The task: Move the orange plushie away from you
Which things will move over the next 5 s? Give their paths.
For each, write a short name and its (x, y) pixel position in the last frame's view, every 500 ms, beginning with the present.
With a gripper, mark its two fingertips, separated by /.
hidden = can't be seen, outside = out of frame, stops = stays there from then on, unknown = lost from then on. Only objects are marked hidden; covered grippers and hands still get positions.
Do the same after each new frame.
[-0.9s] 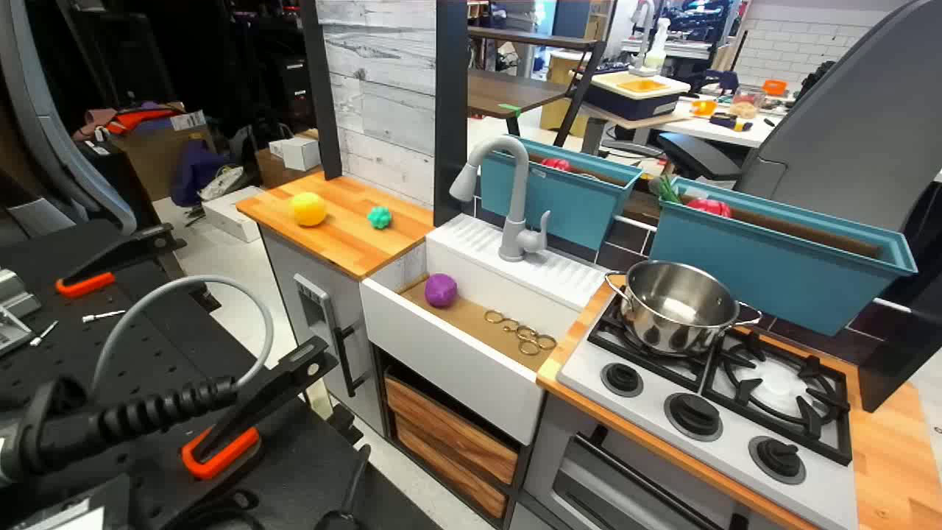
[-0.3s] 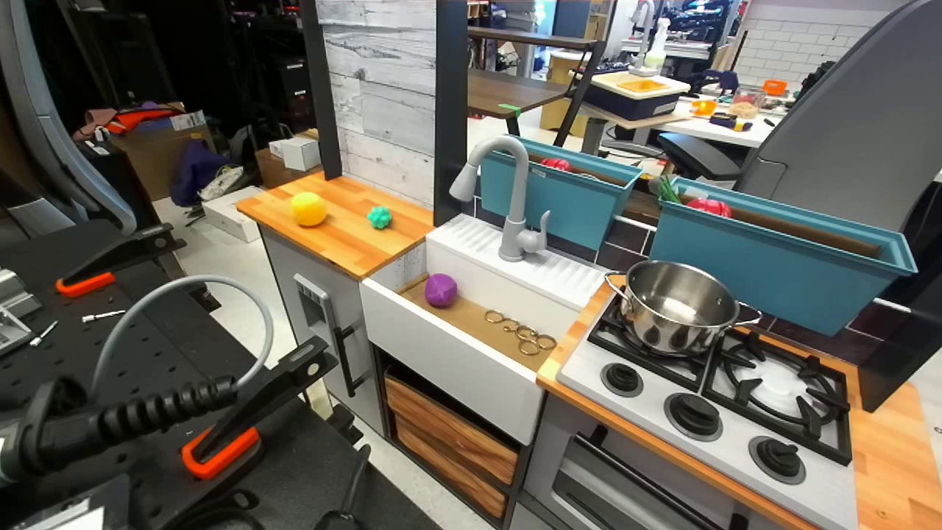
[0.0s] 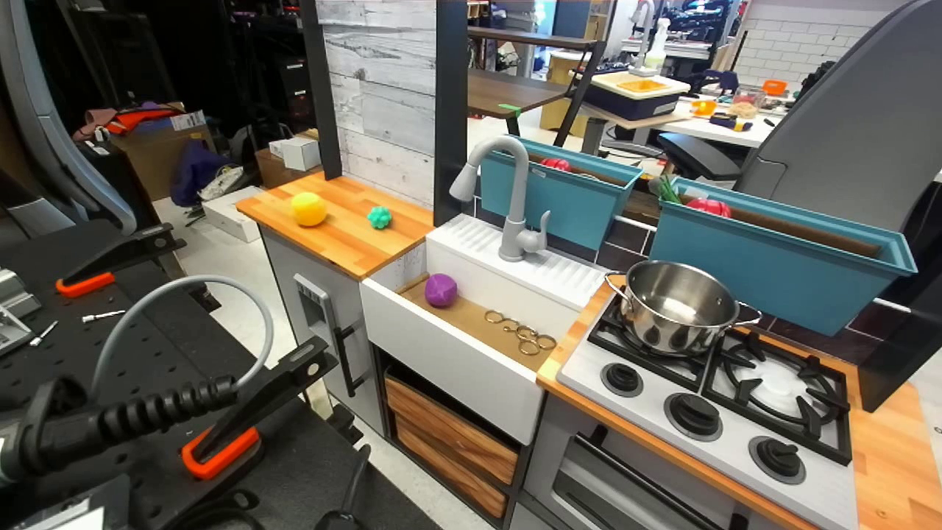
yellow-orange round plushie: (308, 209) (308, 209) (308, 209) (308, 209) (308, 209) (308, 209) (311, 204) (319, 195) (329, 187) (335, 183) (339, 185)
gripper: outside outside (154, 38)/(120, 36) (256, 147)/(232, 139) (294, 190)/(274, 179) (307, 212)/(289, 201) (314, 222)/(305, 216) (325, 203)/(320, 200) (334, 204)/(330, 201) (339, 194)/(336, 191) (346, 197)/(338, 190)

